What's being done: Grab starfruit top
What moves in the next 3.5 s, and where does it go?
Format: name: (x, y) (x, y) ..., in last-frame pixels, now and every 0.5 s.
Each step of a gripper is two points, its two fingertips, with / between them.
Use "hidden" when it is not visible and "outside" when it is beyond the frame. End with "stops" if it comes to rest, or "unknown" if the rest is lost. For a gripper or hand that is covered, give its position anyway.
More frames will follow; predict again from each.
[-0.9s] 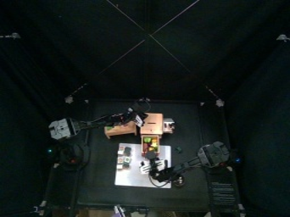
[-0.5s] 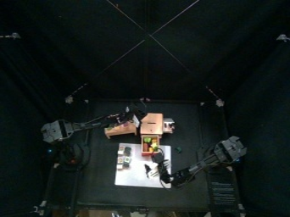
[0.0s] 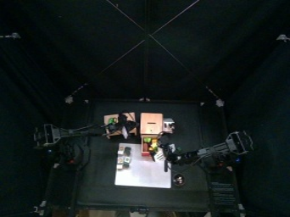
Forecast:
robot's left gripper: (141, 122)/(142, 125) (133, 132)/(133, 135) (130, 139)/(130, 143) stops
robot's right gripper: (151, 152)/(159, 147) (151, 143)/(159, 137) (153, 145)/(158, 137) (151, 145)/(156, 136) (151, 148)/(155, 139) (151, 150)/(154, 141) stops

